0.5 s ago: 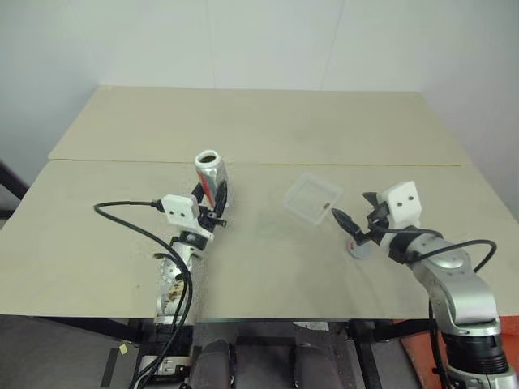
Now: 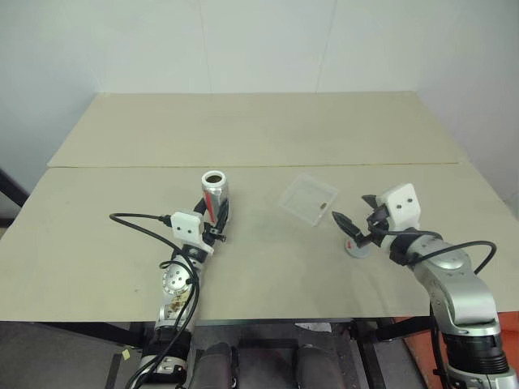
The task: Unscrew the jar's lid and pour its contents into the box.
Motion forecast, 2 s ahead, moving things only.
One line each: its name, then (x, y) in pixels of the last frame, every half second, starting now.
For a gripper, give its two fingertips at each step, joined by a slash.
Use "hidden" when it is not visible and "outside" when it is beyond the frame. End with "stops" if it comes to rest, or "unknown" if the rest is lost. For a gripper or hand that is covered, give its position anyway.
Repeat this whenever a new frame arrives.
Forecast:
silver jar with red stripe: (217, 199) (217, 211) (213, 210) stops
left gripper: (205, 195)/(227, 198) (201, 200)/(234, 207) (177, 240)/(208, 254) (182, 245)/(202, 273) (184, 255)/(195, 288)
right gripper: (332, 211)/(361, 196) (333, 212)/(362, 197) (332, 219)/(361, 203) (358, 254)/(381, 227) (355, 267)/(376, 237)

